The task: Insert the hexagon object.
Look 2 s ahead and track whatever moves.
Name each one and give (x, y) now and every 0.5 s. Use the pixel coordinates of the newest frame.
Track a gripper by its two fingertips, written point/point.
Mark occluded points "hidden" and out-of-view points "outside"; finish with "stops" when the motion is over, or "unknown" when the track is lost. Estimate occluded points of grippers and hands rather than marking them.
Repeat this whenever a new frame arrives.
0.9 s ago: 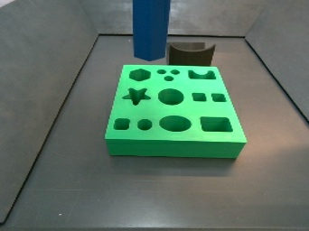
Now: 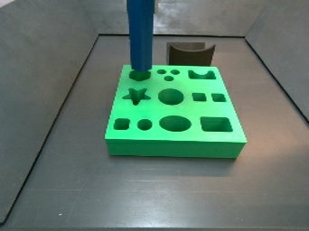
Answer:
blue hexagonal peg: (141, 30) (140, 38) (138, 41) (139, 48) (141, 58)
robot gripper: (127, 13)/(156, 14) (127, 23)/(155, 24) (124, 25)/(152, 26) (125, 35)/(153, 35) (128, 46)/(154, 46)

